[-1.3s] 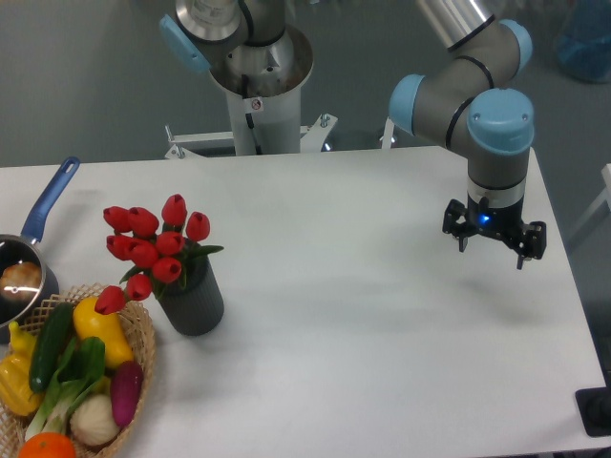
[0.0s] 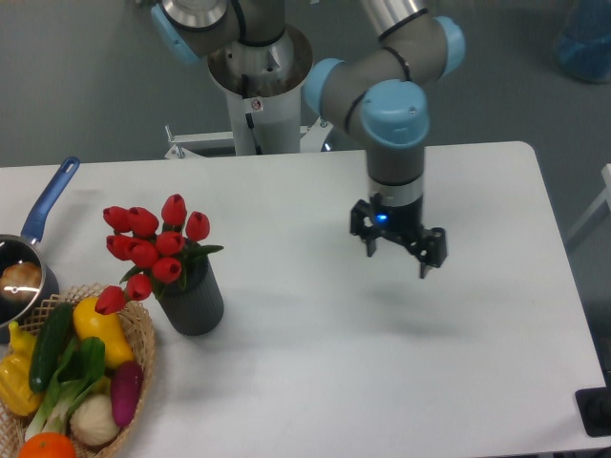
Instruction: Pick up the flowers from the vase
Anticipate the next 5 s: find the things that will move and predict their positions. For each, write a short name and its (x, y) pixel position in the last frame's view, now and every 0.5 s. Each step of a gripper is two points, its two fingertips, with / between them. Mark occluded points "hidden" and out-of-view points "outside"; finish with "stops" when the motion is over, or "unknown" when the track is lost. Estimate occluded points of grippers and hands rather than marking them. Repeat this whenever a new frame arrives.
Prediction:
red tulip bouquet: (158, 251) (158, 251) (158, 251) (158, 251) (157, 251) (156, 250) (148, 253) (143, 240) (150, 205) (191, 189) (240, 180)
gripper: (423, 270)/(375, 251) (364, 278)/(318, 256) (282, 289)/(237, 255) (243, 287)/(201, 247) (219, 275)/(181, 232) (190, 279)/(160, 232) (171, 261)/(171, 260) (168, 252)/(168, 252) (177, 216)/(177, 216) (170, 189)/(170, 189) (177, 168)/(177, 168)

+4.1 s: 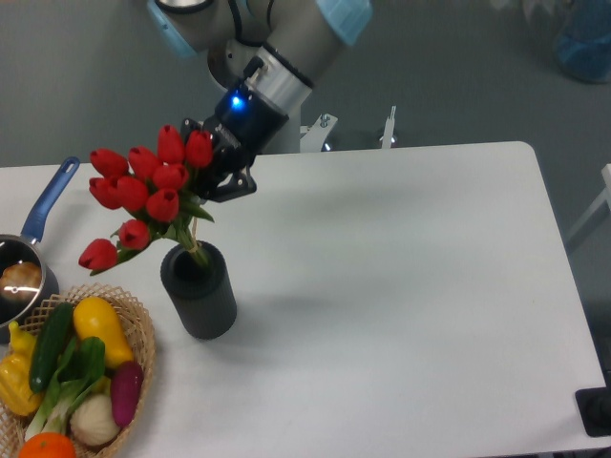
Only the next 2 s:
red tulip bouquet: (153, 196) (202, 187) (251, 178) (301, 170) (409, 197)
gripper: (178, 208)/(178, 208) (170, 185)/(170, 185) (185, 165)/(185, 165) (322, 181)/(322, 181) (423, 189)/(420, 188)

